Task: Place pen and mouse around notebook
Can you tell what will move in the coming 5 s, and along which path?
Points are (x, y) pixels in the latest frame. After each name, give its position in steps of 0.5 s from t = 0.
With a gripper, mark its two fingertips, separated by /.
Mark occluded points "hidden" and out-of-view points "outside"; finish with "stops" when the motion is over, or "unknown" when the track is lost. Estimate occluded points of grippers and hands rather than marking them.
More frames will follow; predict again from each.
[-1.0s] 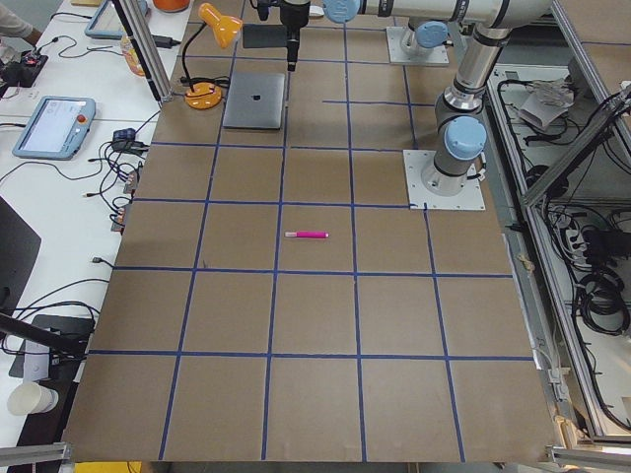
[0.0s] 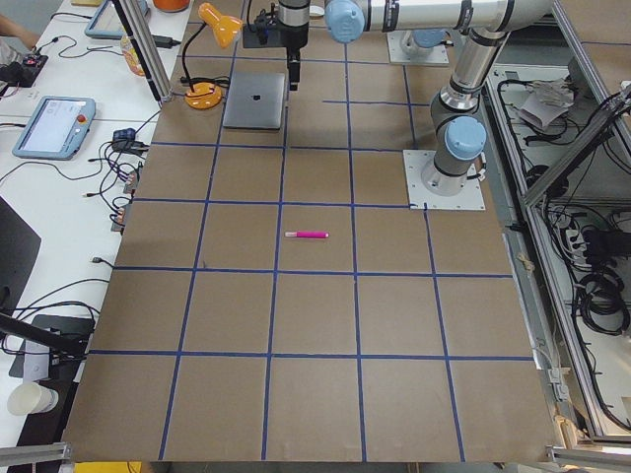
pink pen: (307, 235) (307, 235) (307, 235) (307, 235) (307, 235) (304, 204) (301, 167) (299, 132) (306, 113) (313, 98) (317, 101)
white computer mouse: (313, 12) (313, 12) (313, 12) (313, 12) (313, 12) (313, 12) (313, 12) (312, 12) (311, 8) (307, 5) (288, 7)
right gripper: (294, 91)/(294, 86) (299, 150)/(299, 143) (303, 210)/(303, 201) (305, 240)/(305, 231) (305, 240)/(305, 232) (304, 208)/(302, 202) (303, 169)/(299, 165) (302, 133)/(297, 130) (309, 114)/(304, 112) (316, 98)/(311, 97) (319, 100)/(313, 98)
left gripper: outside outside outside outside (303, 9)/(303, 1) (304, 11)/(304, 3) (306, 14)/(306, 6) (307, 16)/(307, 8) (306, 12)/(306, 4) (302, 9)/(302, 1) (284, 13)/(284, 4)

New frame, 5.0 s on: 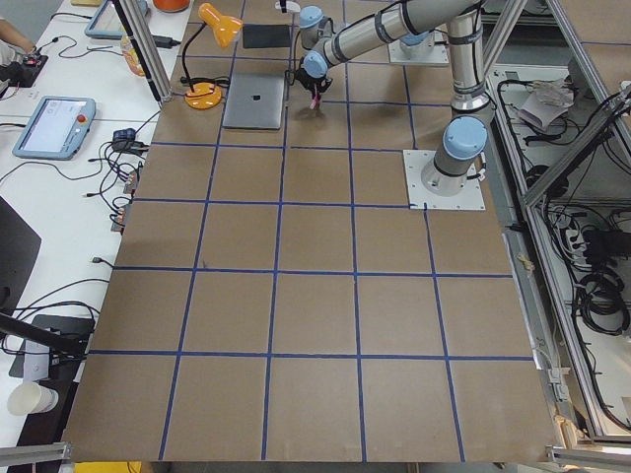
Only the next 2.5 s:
white computer mouse: (288, 7) (276, 18) (264, 29) (262, 32) stops
right gripper: (319, 101)/(314, 99) (320, 99)/(309, 96) (320, 98)/(304, 94) (313, 90)/(301, 86) (304, 80)/(299, 75) (298, 73)/(298, 68)
left gripper: (284, 13)/(284, 4) (271, 23)/(271, 15) (259, 34)/(259, 25) outside outside outside

